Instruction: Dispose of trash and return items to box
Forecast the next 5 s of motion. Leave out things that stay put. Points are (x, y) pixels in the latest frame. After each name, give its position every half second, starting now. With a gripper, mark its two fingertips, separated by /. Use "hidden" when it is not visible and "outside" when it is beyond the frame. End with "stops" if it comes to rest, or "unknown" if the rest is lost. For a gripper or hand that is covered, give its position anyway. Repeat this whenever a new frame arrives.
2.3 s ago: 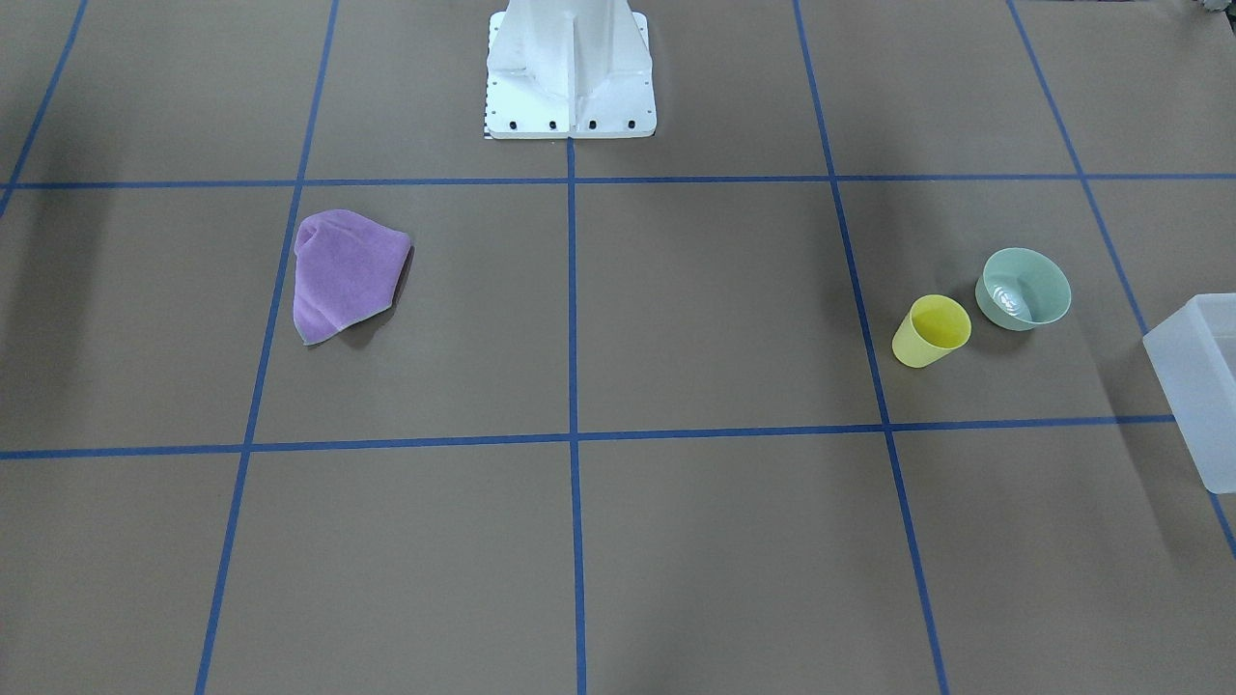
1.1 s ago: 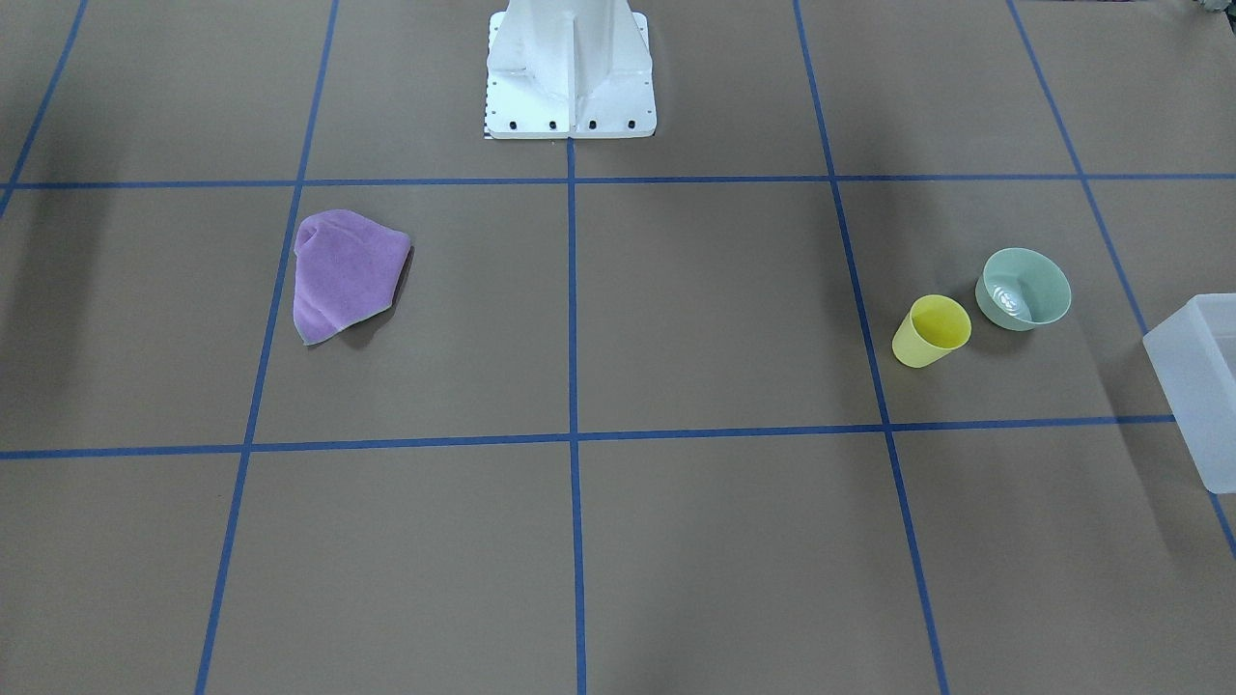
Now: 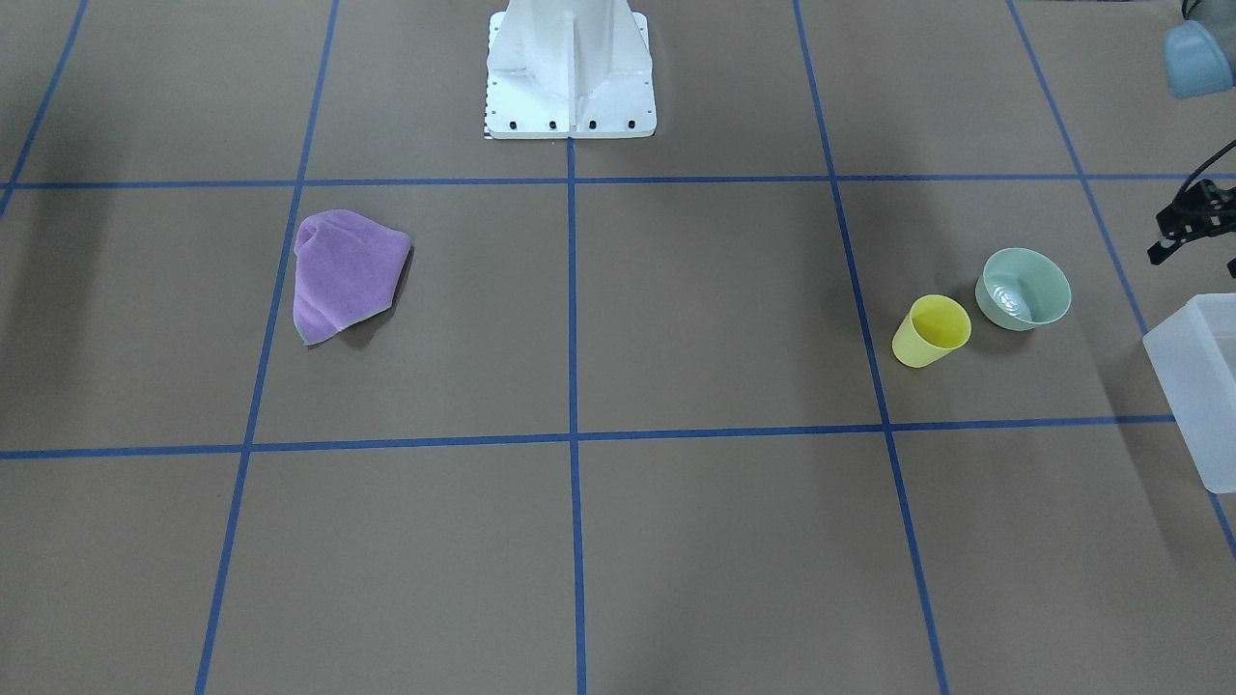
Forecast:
pale green bowl: (1024, 290) (1024, 290) (1024, 290) (1025, 294) (1043, 292) (1097, 276) hidden hidden hidden hidden hidden
robot's left gripper: (1226, 274)/(1154, 260) (1145, 300)/(1079, 288) (1095, 313)/(1037, 301) (1076, 313)/(1037, 306) (1054, 296)/(1053, 296) (1101, 273)/(1099, 273) outside outside outside outside outside

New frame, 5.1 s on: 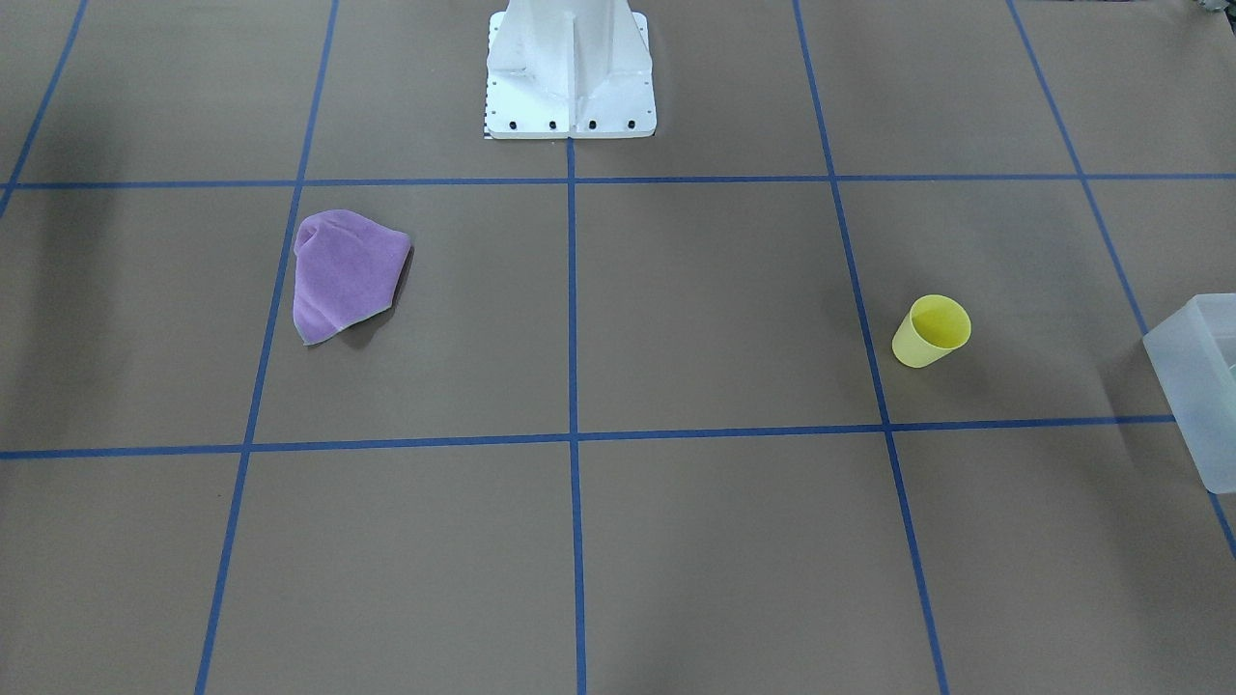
purple cloth: (346, 272) (346, 272) (346, 272) (346, 272) (340, 266) (308, 245) (139, 207) (0, 180) hidden hidden hidden
robot's left gripper: outside outside outside outside/(1222, 356) outside/(1220, 355) outside/(1197, 357) (1135, 367)/(1085, 365) (1023, 354)/(974, 350) (989, 330)/(943, 323) (987, 318)/(945, 311) (972, 327)/(944, 322)
robot's right gripper: outside outside (218, 263)/(150, 263) (327, 248)/(267, 244) (334, 244)/(297, 240) (284, 207)/(282, 207) (81, 155)/(78, 154) outside outside outside outside

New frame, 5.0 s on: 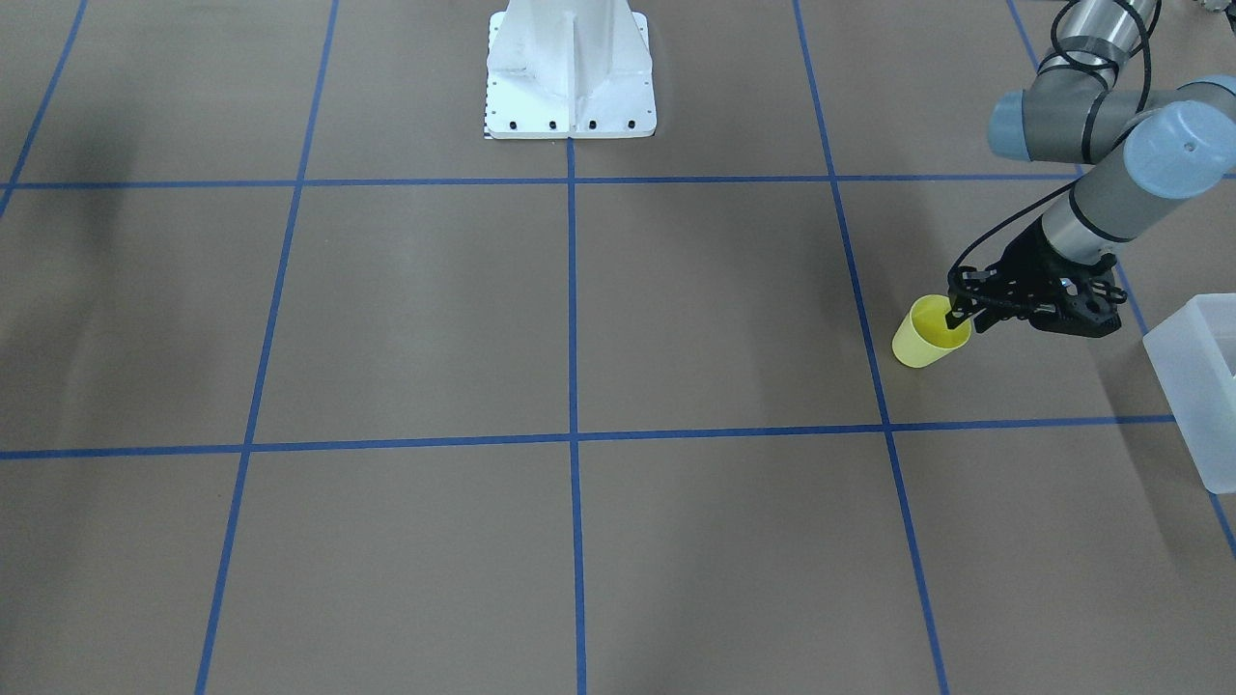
yellow cup: (931, 330) (926, 330) (922, 330) (977, 331) (1101, 332) hidden hidden hidden hidden hidden hidden
robot's left gripper: (975, 326)/(942, 321) (956, 326)/(954, 326) (946, 327)/(944, 327) (976, 330)/(974, 330) (1142, 334)/(1140, 333) outside outside outside outside outside outside
robot's right gripper: outside outside outside outside outside outside outside outside outside (37, 204)/outside (40, 200)/outside

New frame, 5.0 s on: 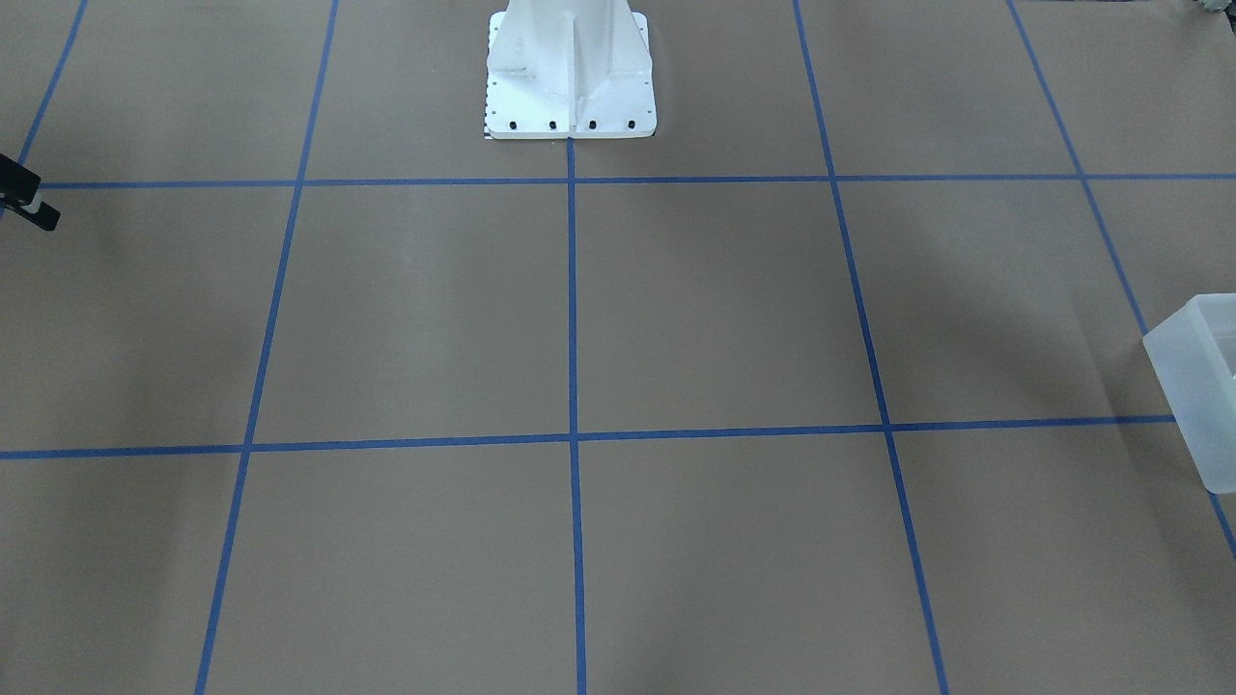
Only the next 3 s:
robot's left gripper: outside outside outside (1227, 283)/(1157, 272) (1219, 274)/(1140, 263) (1223, 263)/(1144, 253) (1226, 231)/(1148, 222)
robot's right gripper: (40, 201)/outside (21, 194)/outside outside outside outside outside outside

